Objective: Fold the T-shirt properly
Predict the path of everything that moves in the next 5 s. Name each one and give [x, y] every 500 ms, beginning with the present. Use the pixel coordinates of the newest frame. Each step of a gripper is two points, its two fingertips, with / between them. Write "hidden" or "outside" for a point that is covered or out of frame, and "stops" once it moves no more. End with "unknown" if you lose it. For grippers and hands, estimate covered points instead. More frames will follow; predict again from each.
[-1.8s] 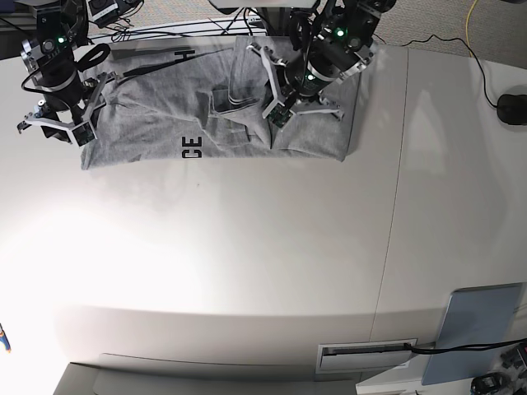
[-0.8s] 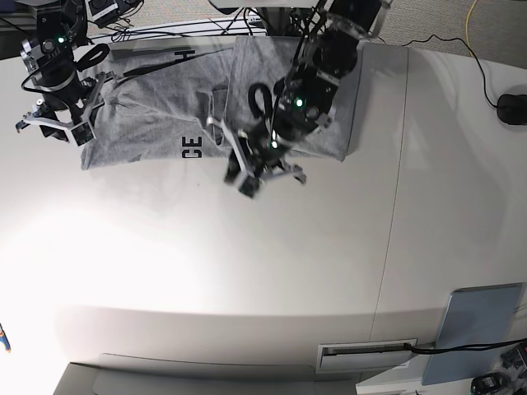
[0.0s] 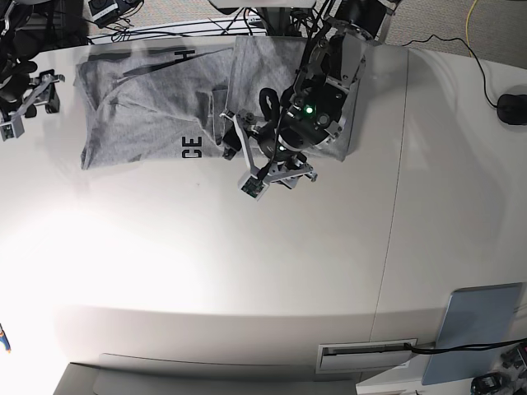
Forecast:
robot's right gripper: [59, 103]/[39, 108] [72, 112]/[52, 114] [110, 119]/[95, 118] [118, 120]/[104, 120] [106, 125]/[93, 126] [119, 118]/[105, 118] [135, 117]/[122, 118] [129, 115]/[116, 116] [137, 117]/[123, 118] [142, 118]/[129, 118] [142, 122]/[130, 122]

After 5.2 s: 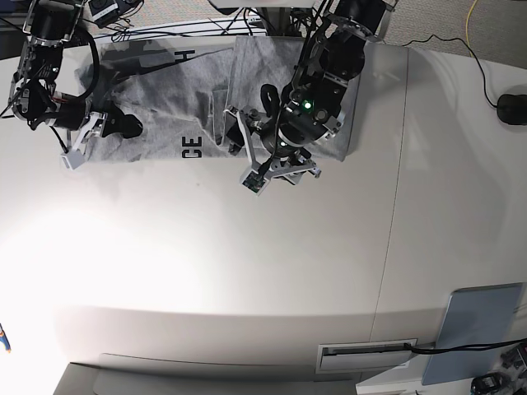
grey T-shirt with black lettering: [221, 103] [221, 103] [190, 107] [163, 112] [171, 115] [188, 116] [204, 116] [214, 116] [213, 117] [223, 126] [240, 143]
robot's left gripper: [264, 175]/[236, 156] [264, 173]/[235, 153] [273, 177]/[244, 158] [282, 158]/[253, 140] [282, 129]/[254, 112] [282, 129]/[254, 112] [290, 131]/[262, 114] [305, 150]/[281, 137] [218, 79]/[217, 78] [263, 93]/[263, 92] [301, 157]/[300, 156]
robot's right gripper: [142, 123]/[130, 124] [159, 123]/[148, 123] [129, 118]/[127, 118] [62, 149]/[60, 149] [136, 131]/[133, 132] [216, 133]/[213, 134] [275, 116]/[259, 129] [193, 156]/[174, 163] [140, 188]/[139, 188] [163, 179]/[163, 180] [175, 153]/[175, 153]

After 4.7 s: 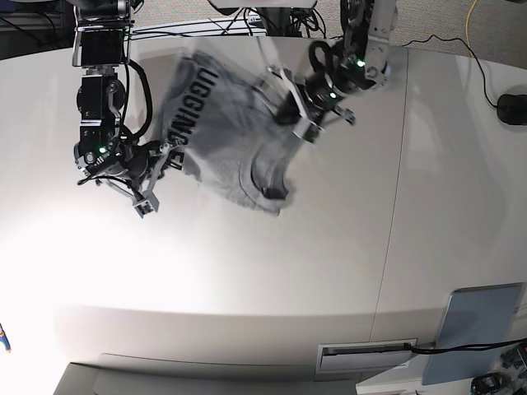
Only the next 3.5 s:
grey T-shirt with black lettering: [231, 132] [247, 150] [254, 158] stops
robot's left gripper: [290, 119]/[289, 118] [306, 180]/[305, 180] [307, 214]/[306, 213] [329, 164]/[328, 164] [353, 46]/[351, 46] outside outside [348, 6]/[339, 7]
robot's right gripper: [163, 169]/[162, 169] [185, 143]/[184, 143] [188, 130]/[188, 130] [88, 97]/[88, 97] outside outside outside [160, 2]/[160, 3]

